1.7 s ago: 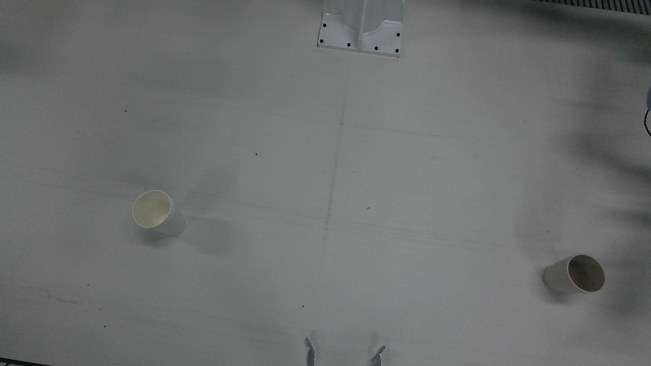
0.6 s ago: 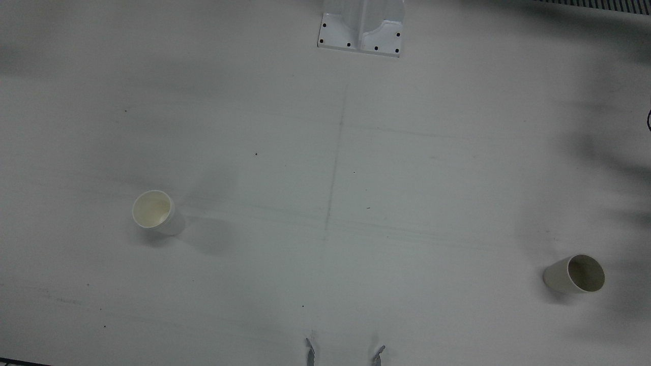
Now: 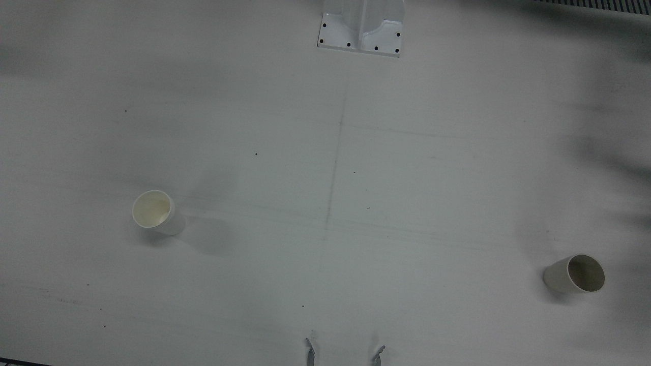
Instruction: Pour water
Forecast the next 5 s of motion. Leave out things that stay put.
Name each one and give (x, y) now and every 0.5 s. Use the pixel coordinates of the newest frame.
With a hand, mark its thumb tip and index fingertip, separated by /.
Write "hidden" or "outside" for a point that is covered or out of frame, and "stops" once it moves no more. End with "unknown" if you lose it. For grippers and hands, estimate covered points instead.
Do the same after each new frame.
right robot hand: outside outside outside outside outside outside outside outside outside (615, 234)/(647, 333) (602, 233)/(628, 331)

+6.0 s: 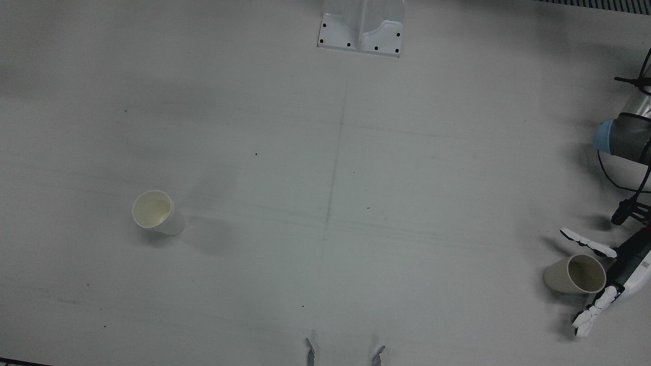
beige cup: (576, 274) (586, 270) (596, 266) (606, 262) (619, 256) (633, 251) (644, 247) (649, 246) hidden hidden hidden
right robot hand: (561, 230)/(574, 325) (565, 238)/(574, 307) (569, 247)/(574, 288) (575, 253)/(577, 271) (590, 247)/(592, 265) (605, 240)/(608, 260) (622, 237)/(625, 258) (635, 238)/(638, 260) outside outside outside

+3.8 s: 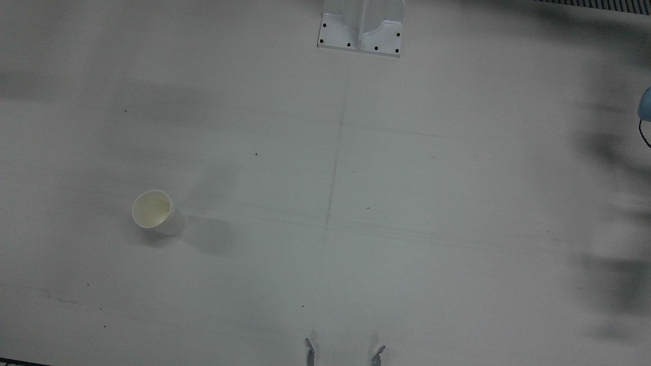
left robot hand: outside outside outside outside outside outside (151, 197)/(95, 254) (155, 194)/(99, 253) (158, 192)/(102, 251) (161, 189)/(104, 249) (166, 188)/(116, 246)

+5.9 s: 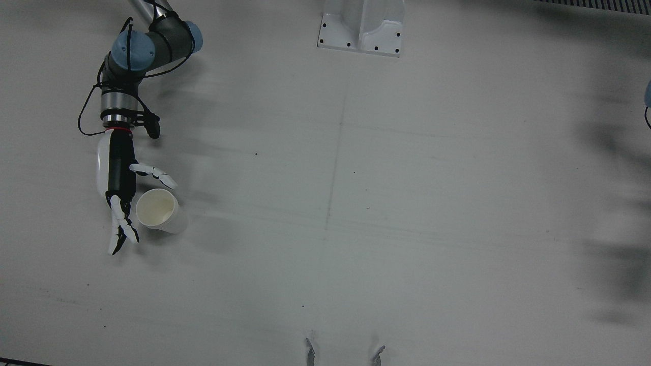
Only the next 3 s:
white paper cup: (161, 210) (161, 210) (161, 210) (162, 207) (163, 204) (160, 201) (145, 193)
left robot hand: (176, 187)/(136, 242) (181, 193)/(141, 246) (184, 194)/(148, 245) (186, 191)/(159, 234) (188, 189)/(167, 224) (187, 189)/(165, 220) (177, 184)/(151, 214)

